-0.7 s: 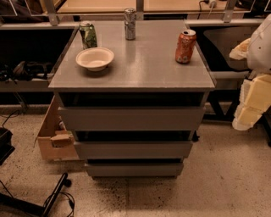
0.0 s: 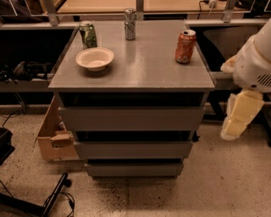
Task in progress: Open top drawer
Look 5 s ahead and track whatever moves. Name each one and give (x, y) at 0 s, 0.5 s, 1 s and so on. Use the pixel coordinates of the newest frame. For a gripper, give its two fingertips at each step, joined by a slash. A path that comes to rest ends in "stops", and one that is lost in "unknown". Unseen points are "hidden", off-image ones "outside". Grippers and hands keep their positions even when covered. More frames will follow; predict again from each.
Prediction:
gray top drawer: (132, 113) (132, 113) (132, 113) (132, 113) (132, 113) (132, 113) (131, 116) (131, 120) (131, 121) stops
robot gripper with yellow fingers: (228, 137)/(222, 69) (212, 143)/(209, 81) (196, 150)/(196, 93) (184, 153)/(184, 101) (178, 148)/(179, 100) (175, 143)/(176, 99) (178, 140)/(180, 109) (183, 139)/(185, 121) (184, 137)/(185, 125) (184, 136)/(185, 129) (184, 142)/(185, 122)

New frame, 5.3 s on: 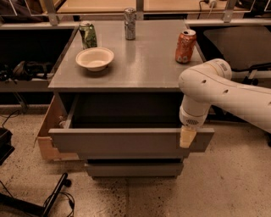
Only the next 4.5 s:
gray top drawer: (131, 124) (131, 124) (131, 124) (131, 129) (131, 134) (131, 138) (131, 142) (131, 146) stops
robot gripper with yellow fingers: (184, 147)/(186, 114) (185, 157)/(187, 107) (188, 166)/(189, 113) (193, 163)/(194, 135) (194, 162)/(195, 153) (197, 170)/(197, 160) (201, 178)/(201, 168) (206, 187)/(206, 177) (208, 191)/(208, 181) (208, 191)/(208, 181)

